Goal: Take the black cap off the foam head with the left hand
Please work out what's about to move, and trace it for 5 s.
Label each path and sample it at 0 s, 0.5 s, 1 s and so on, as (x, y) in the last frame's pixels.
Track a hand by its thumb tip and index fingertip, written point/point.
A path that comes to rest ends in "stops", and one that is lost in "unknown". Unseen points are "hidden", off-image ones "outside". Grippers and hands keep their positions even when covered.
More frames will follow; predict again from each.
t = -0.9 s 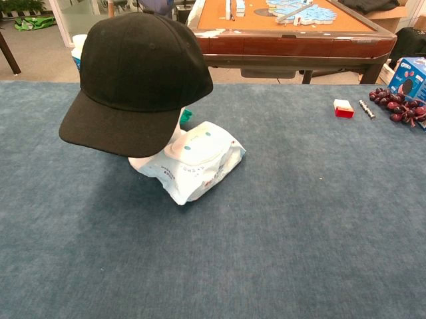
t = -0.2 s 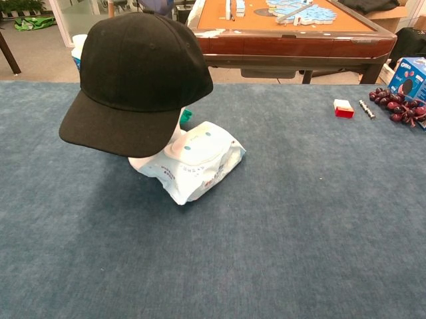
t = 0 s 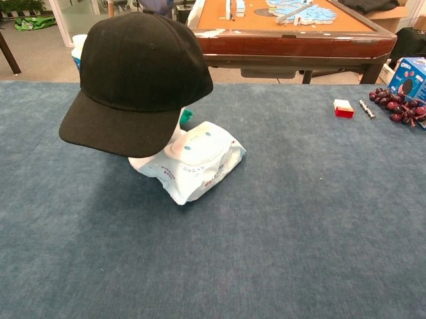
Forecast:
black baseball cap: (136, 84) (136, 84) (136, 84) (136, 84) (136, 84) (139, 78) (141, 67) (142, 58) (140, 50) (136, 40) (134, 32)
left robot hand: outside (0, 171)/(7, 127) (47, 161)/(61, 120) (66, 157)/(78, 116) (77, 148)/(86, 107) (80, 137)/(86, 91) (77, 117)/(88, 89) (73, 105)/(85, 87) (68, 82)/(78, 68) (62, 44)/(69, 29) (62, 12)/(67, 3)

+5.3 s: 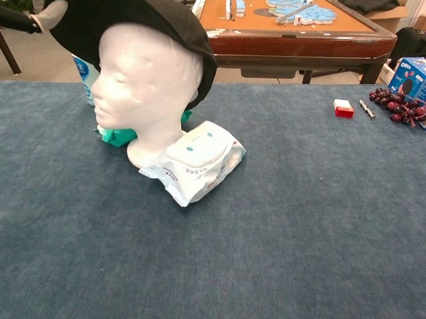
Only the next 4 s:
black baseball cap: (135, 28) (133, 20) (128, 8) (92, 22) (48, 43) (27, 82) (23, 109) (20, 145) (19, 161)

